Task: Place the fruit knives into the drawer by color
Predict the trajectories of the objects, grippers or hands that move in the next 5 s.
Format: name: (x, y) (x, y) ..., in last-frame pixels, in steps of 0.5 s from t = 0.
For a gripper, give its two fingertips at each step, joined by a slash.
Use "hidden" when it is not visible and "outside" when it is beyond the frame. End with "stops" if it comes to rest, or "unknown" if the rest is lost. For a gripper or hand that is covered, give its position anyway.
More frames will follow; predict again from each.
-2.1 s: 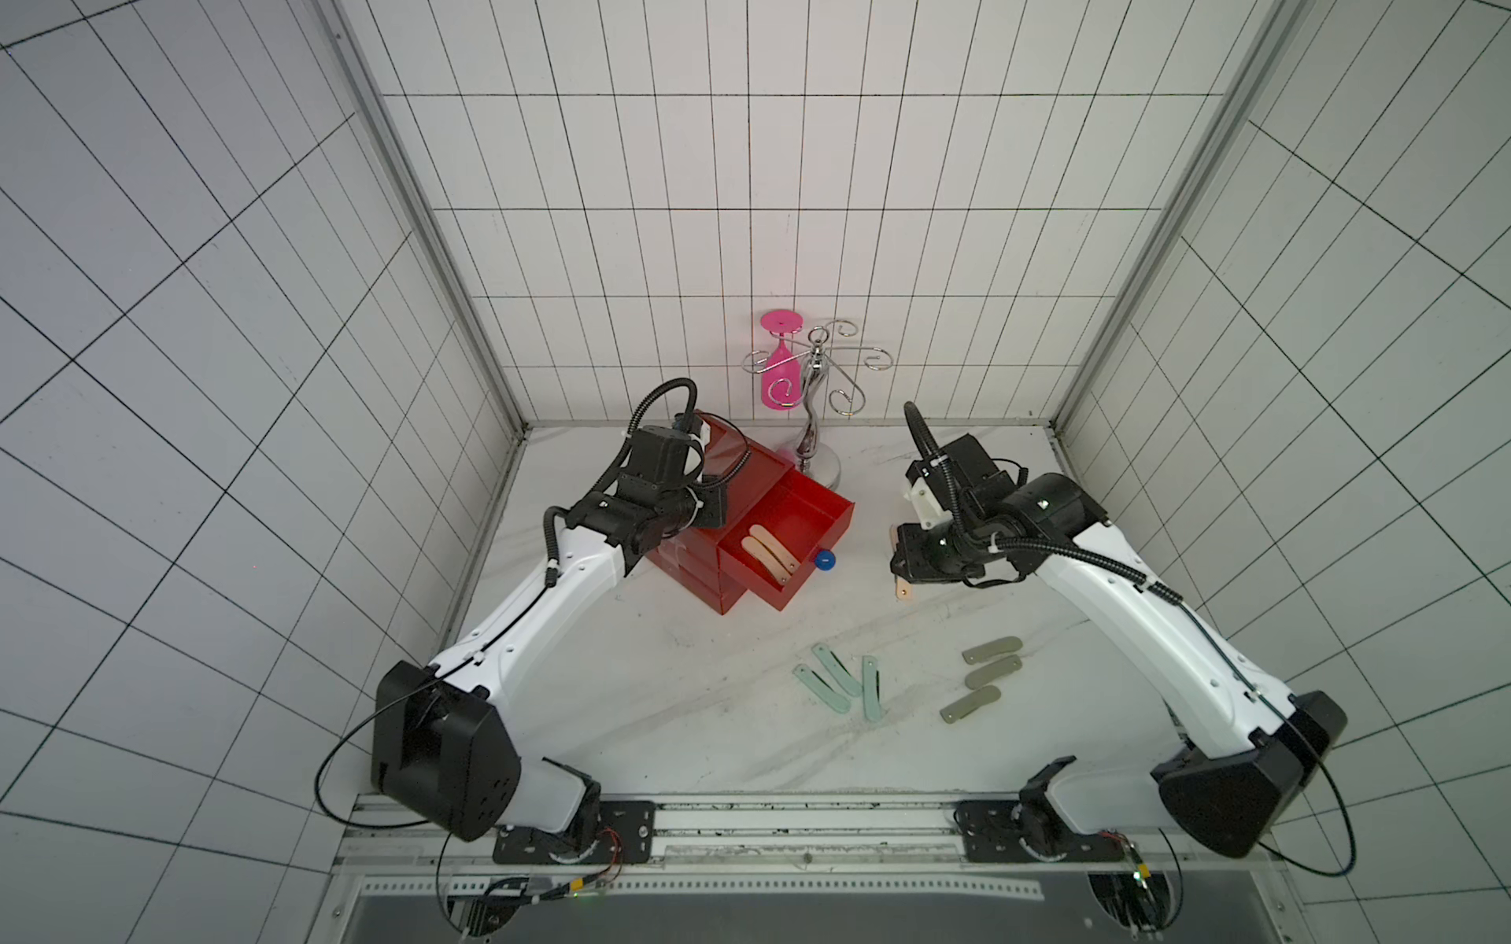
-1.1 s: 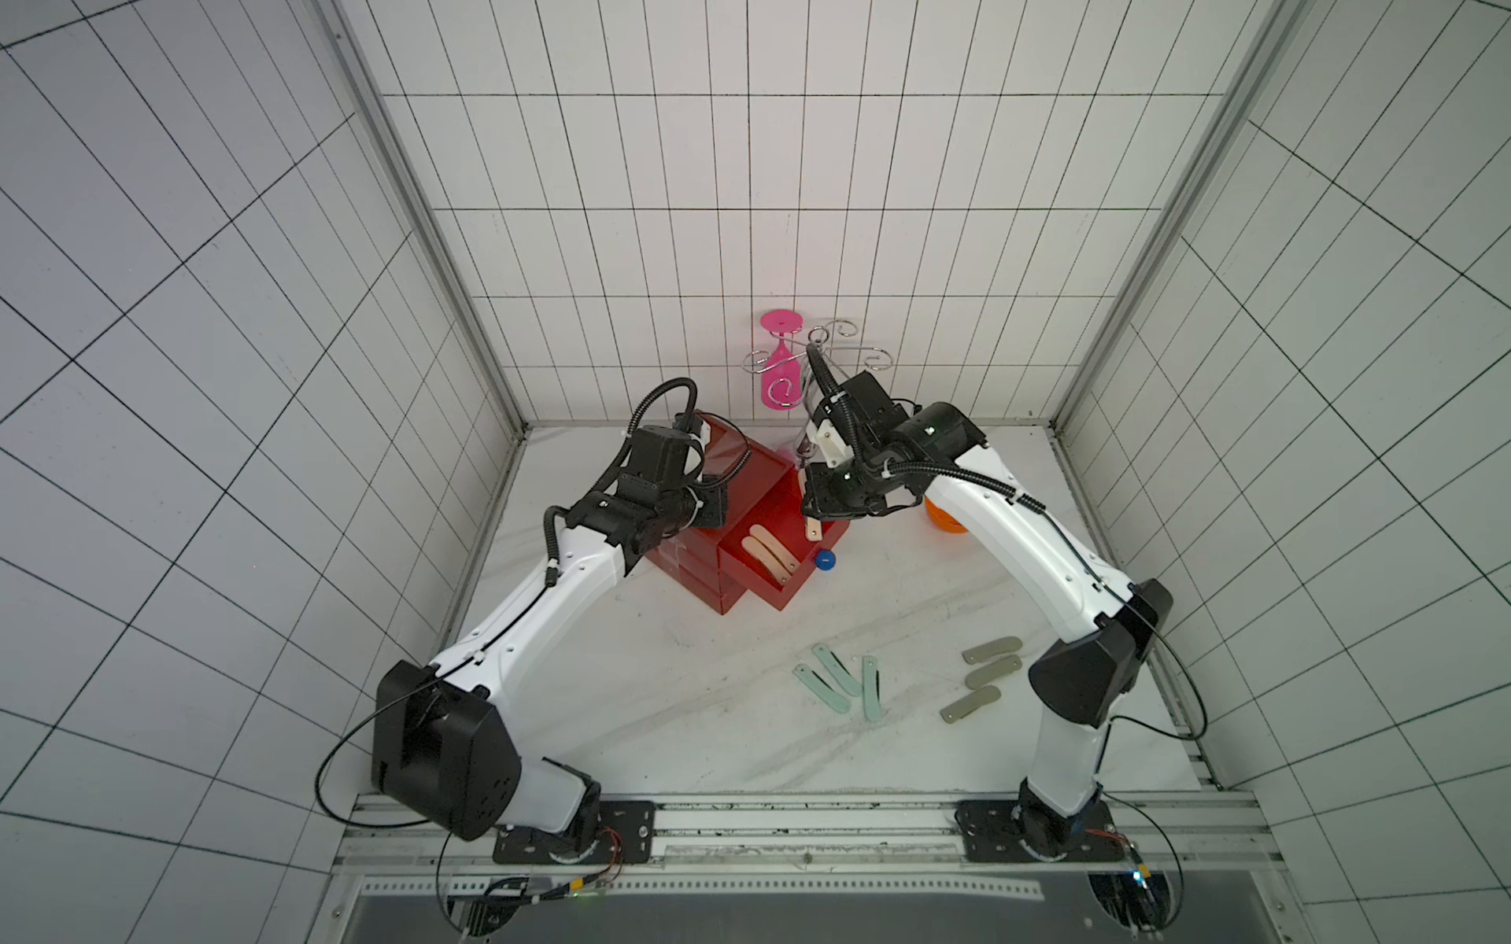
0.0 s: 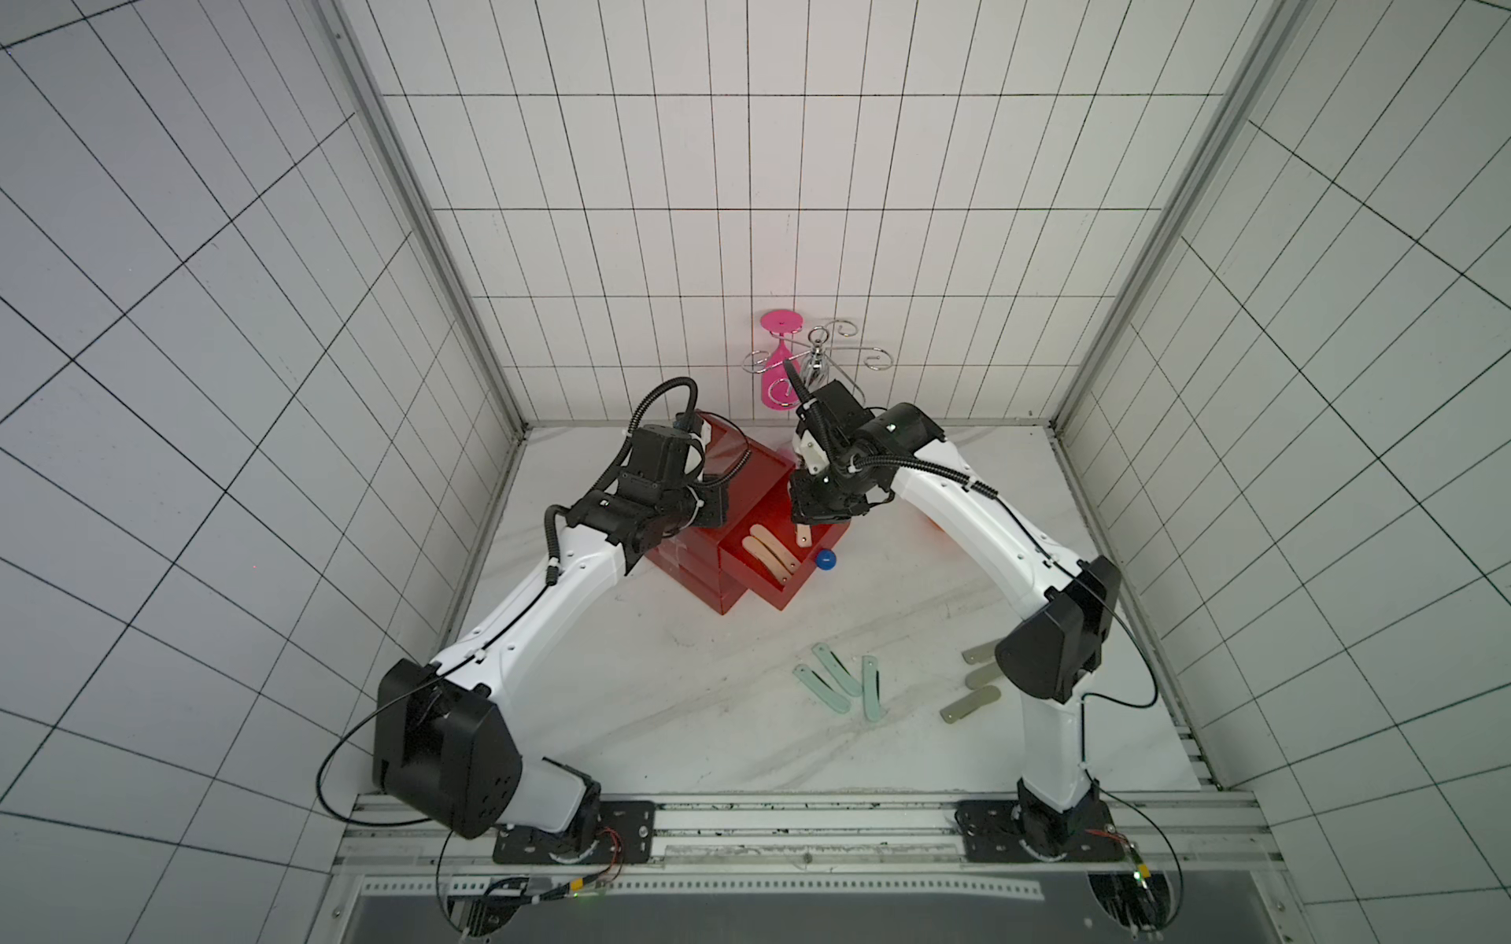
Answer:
right gripper: (793, 517)/(807, 517) (793, 517)/(807, 517) (793, 517)/(807, 517) (791, 521)/(810, 521) (791, 513)/(812, 513) (832, 522)/(852, 524) (869, 556)/(886, 562) (856, 565)/(865, 573) (838, 571)/(845, 578) (827, 567)/(834, 574) (818, 560)/(824, 567)

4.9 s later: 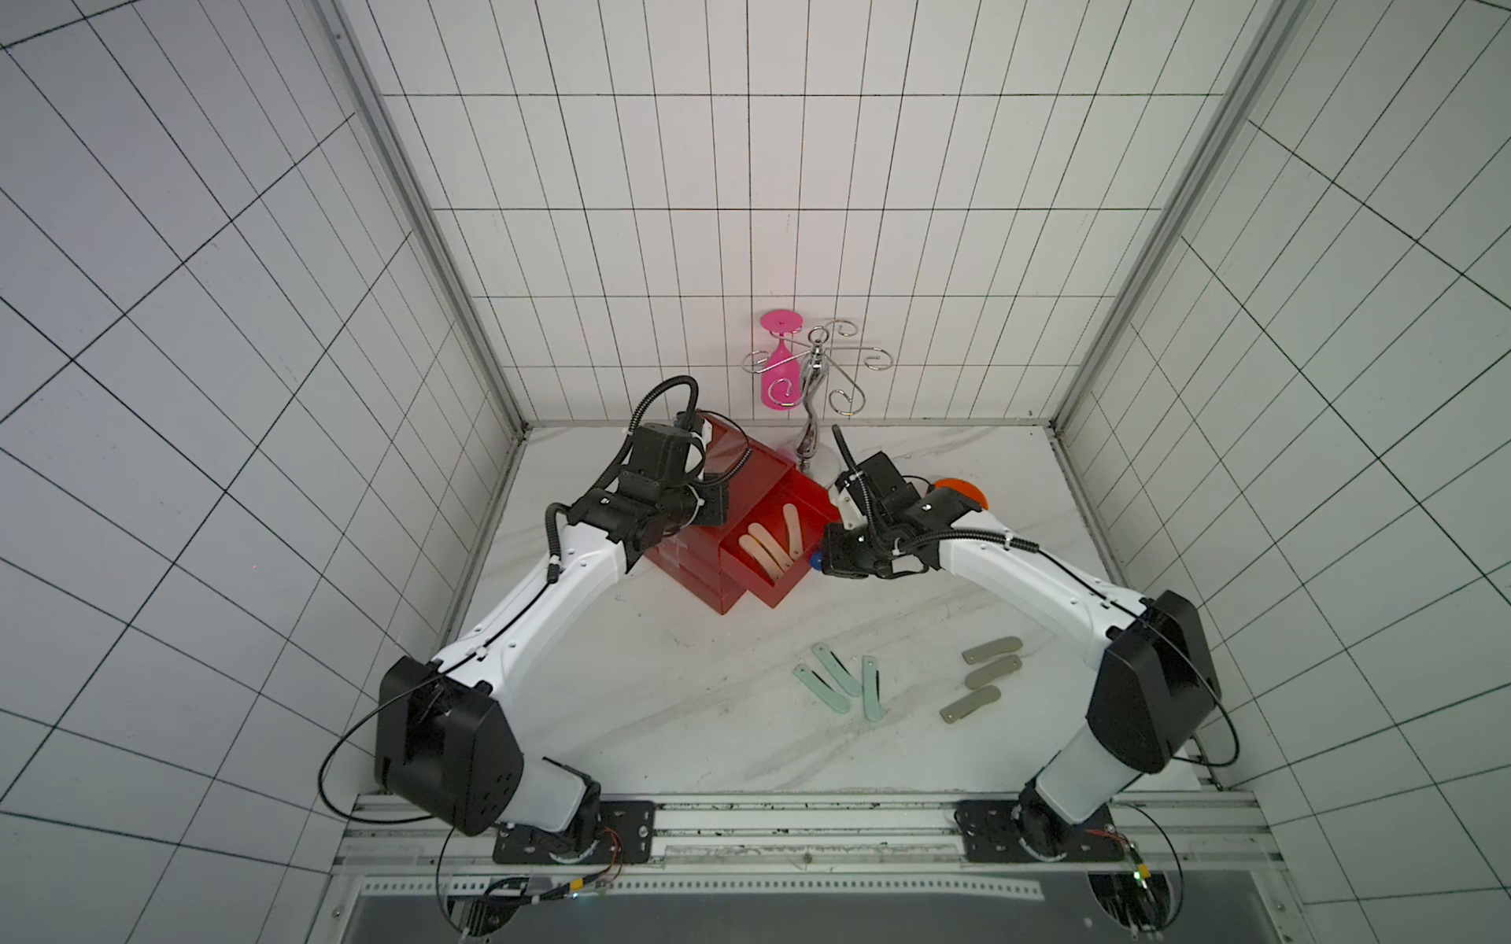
peach fruit knife: (793, 531) (784, 526) (774, 519) (755, 505) hidden hidden hidden hidden hidden hidden hidden
red drawer with blue knob: (781, 533) (772, 529) (763, 522) (743, 507) (733, 500) stops
right gripper: (819, 562)/(826, 569) (812, 555)/(817, 562) (803, 545)/(807, 552) (783, 526)/(788, 533) (773, 514)/(778, 521) (767, 506)/(772, 513) (773, 509)/(776, 517) (779, 529)/(774, 541) (766, 538)/(759, 549) stops

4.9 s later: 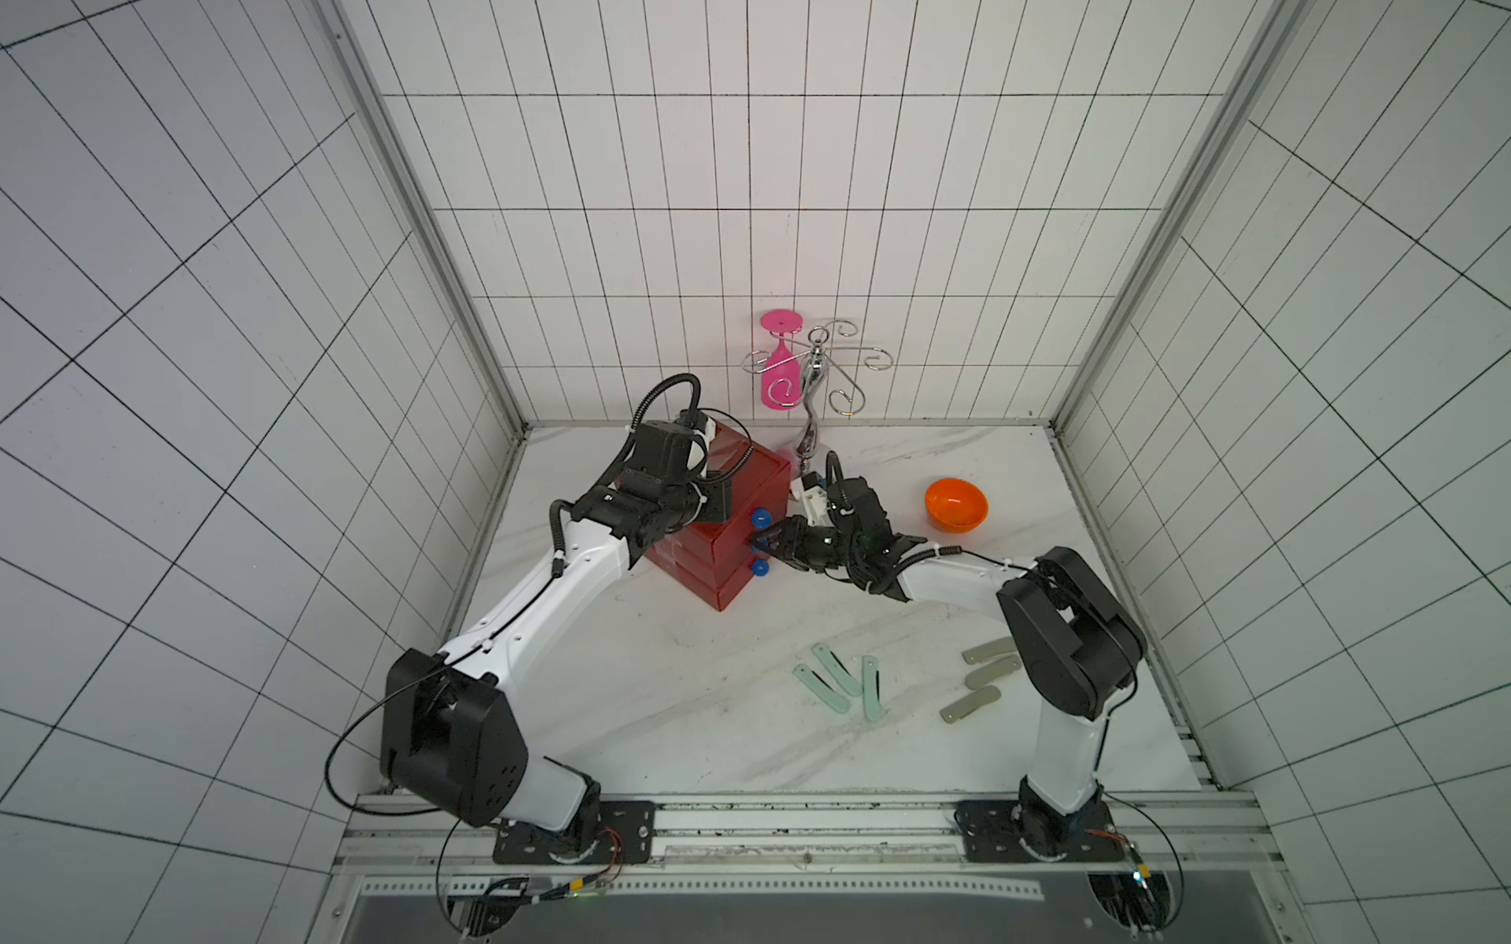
red drawer with blue knob: (727, 524) (734, 529) (754, 544) (771, 557) (780, 563) stops
right gripper: (758, 536)/(751, 545) (767, 540)/(760, 550) (787, 556)/(780, 565) (805, 570)/(796, 580) (815, 577)/(805, 591) (847, 595)/(837, 610) (914, 618)/(916, 633) (982, 637)/(999, 654) stops

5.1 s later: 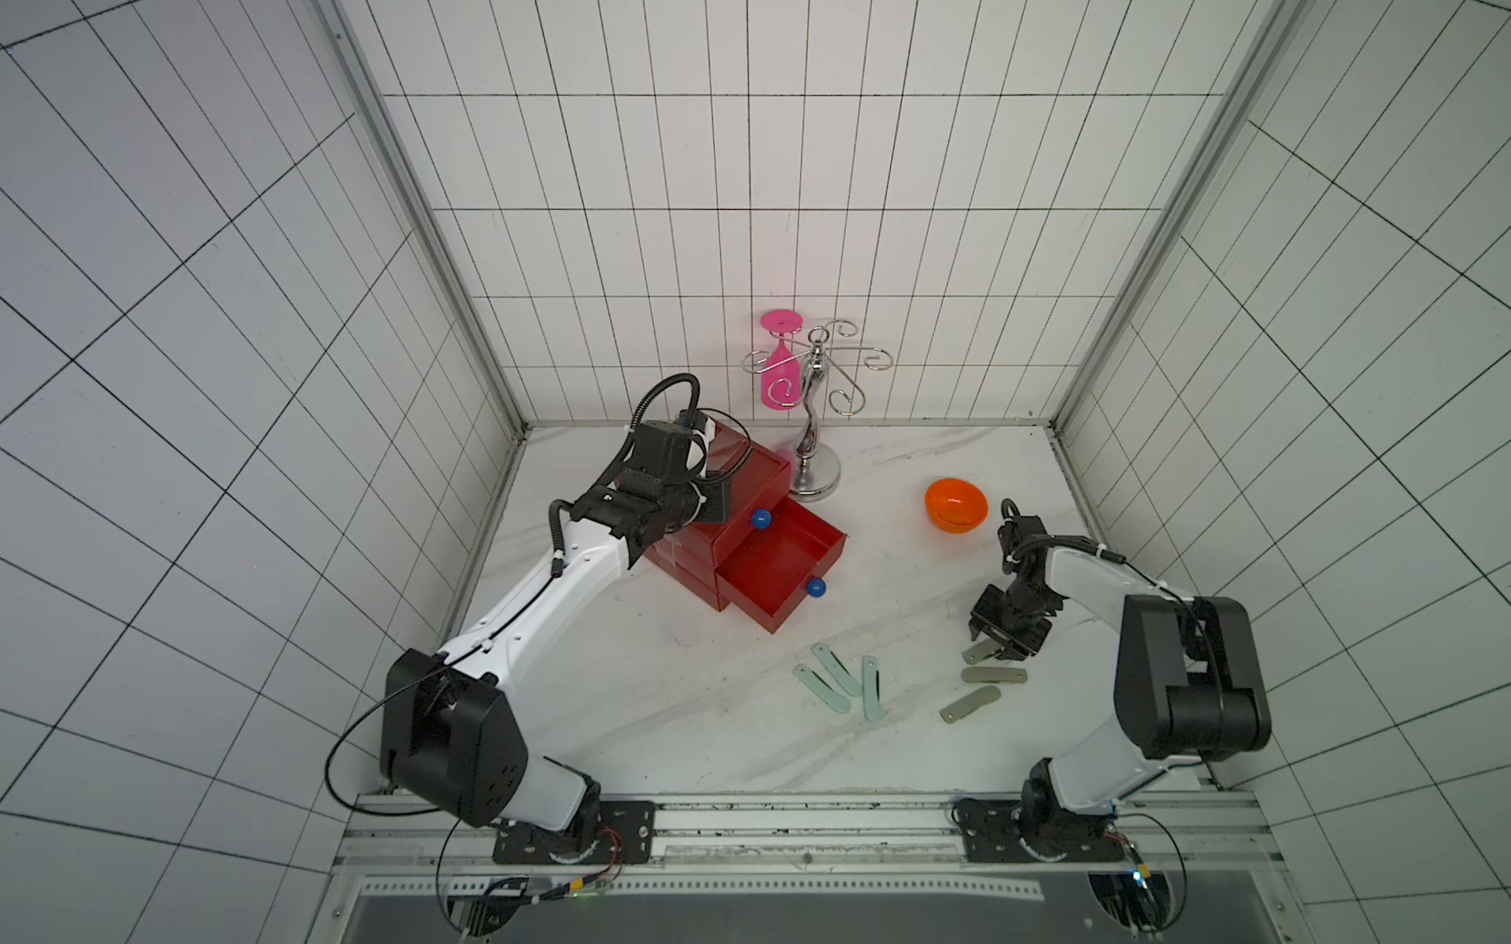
olive fruit knife: (989, 647) (982, 641) (947, 633) (922, 632) (917, 629) (912, 621) (892, 603) (838, 581) (796, 572) (784, 573) (774, 574)
right gripper: (975, 632)/(999, 651) (972, 629)/(993, 641) (937, 625)/(957, 631) (913, 626)/(932, 629) (908, 624)/(926, 627) (904, 616)/(921, 619) (885, 599)/(902, 602) (831, 579)/(848, 581) (789, 571)/(805, 571) (777, 571)/(793, 571) (767, 572)/(783, 572)

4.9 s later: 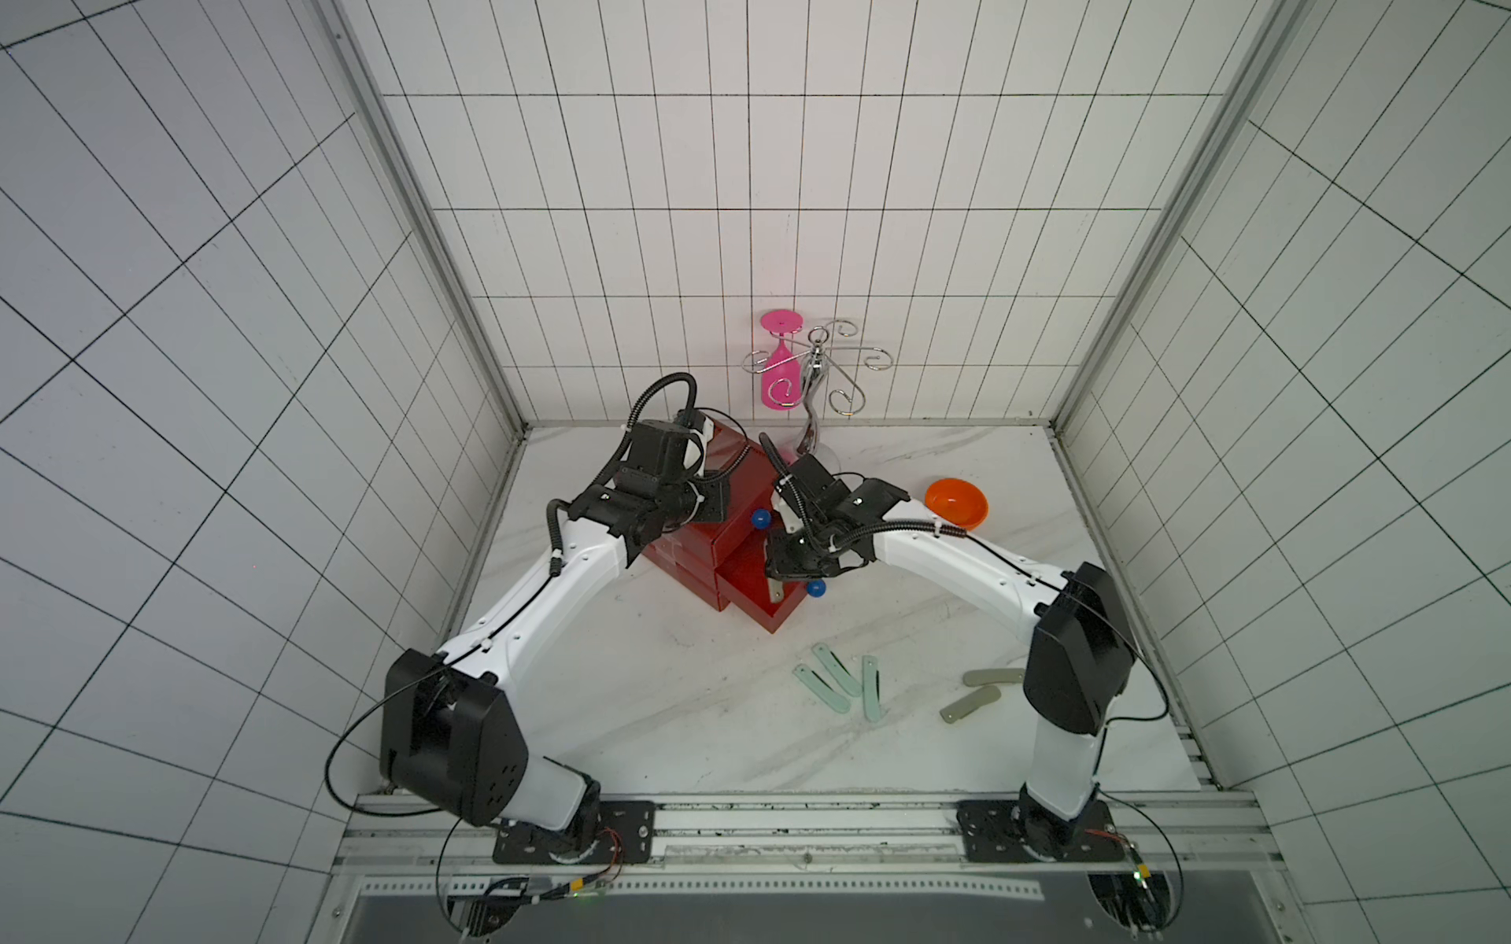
right gripper: (767, 571)/(784, 571) (764, 575)/(780, 575) (760, 578)/(777, 578) (765, 569)/(785, 570) (790, 559)/(811, 562) (905, 597)/(925, 607) (955, 661)/(976, 676) (951, 684)/(977, 703) stops

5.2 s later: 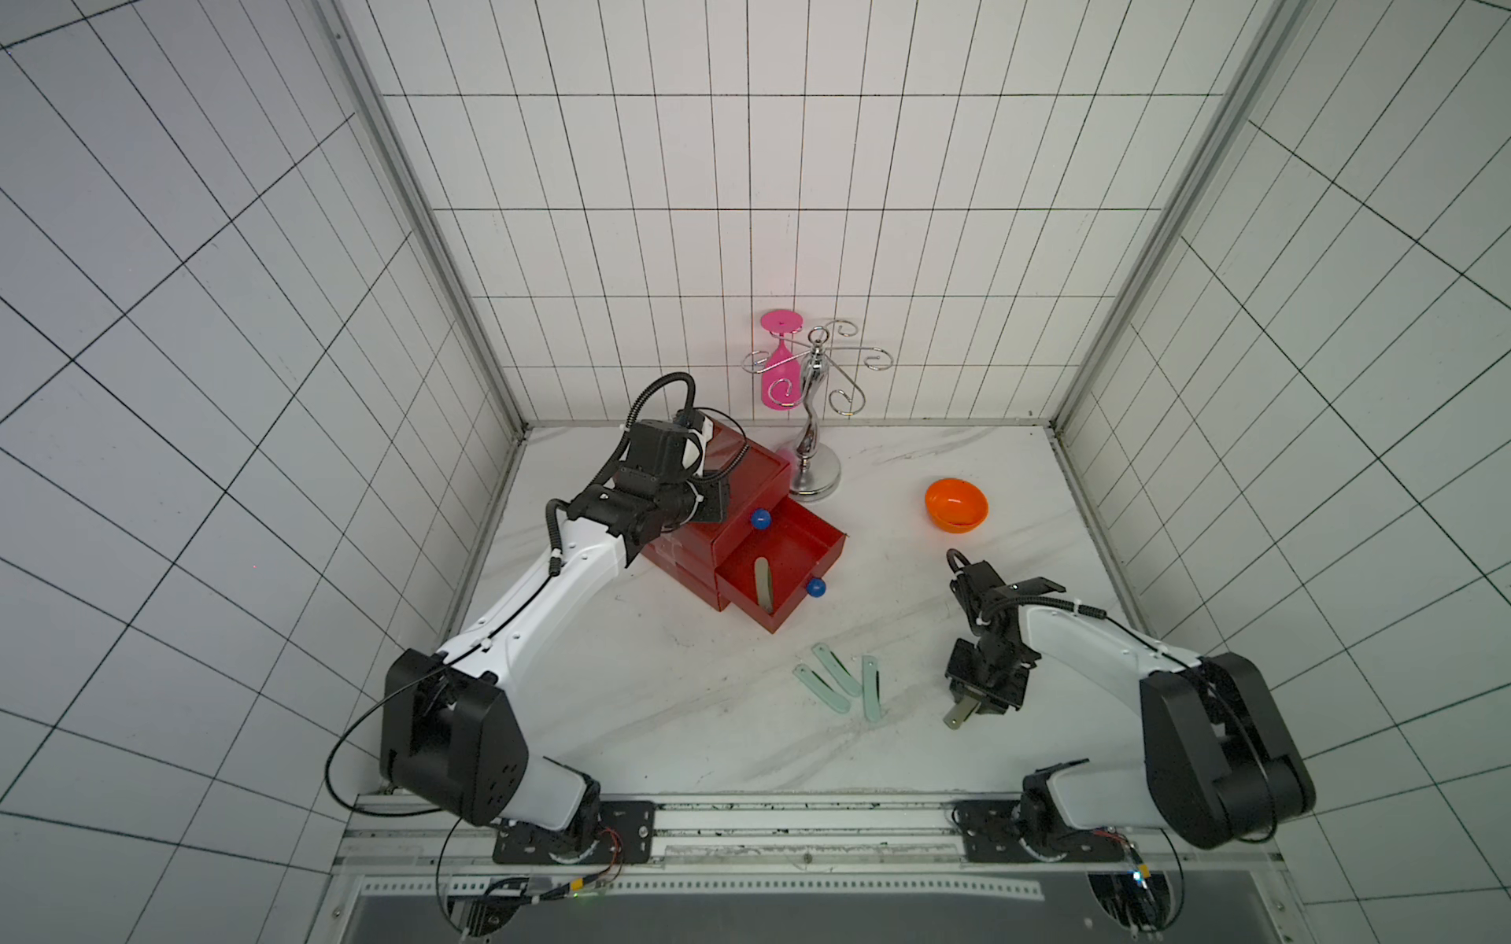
olive fruit knife: (968, 703) (961, 703) (928, 692) (916, 677) (904, 636) (864, 595) (829, 567) (808, 561) (790, 559) (787, 567) (779, 569)
right gripper: (954, 689)/(980, 706) (951, 689)/(973, 699) (919, 683)/(940, 687) (907, 670)/(925, 673) (894, 629)/(913, 632) (856, 589)/(873, 592) (822, 562)/(838, 565) (801, 557)/(817, 559) (783, 554)/(800, 556) stops

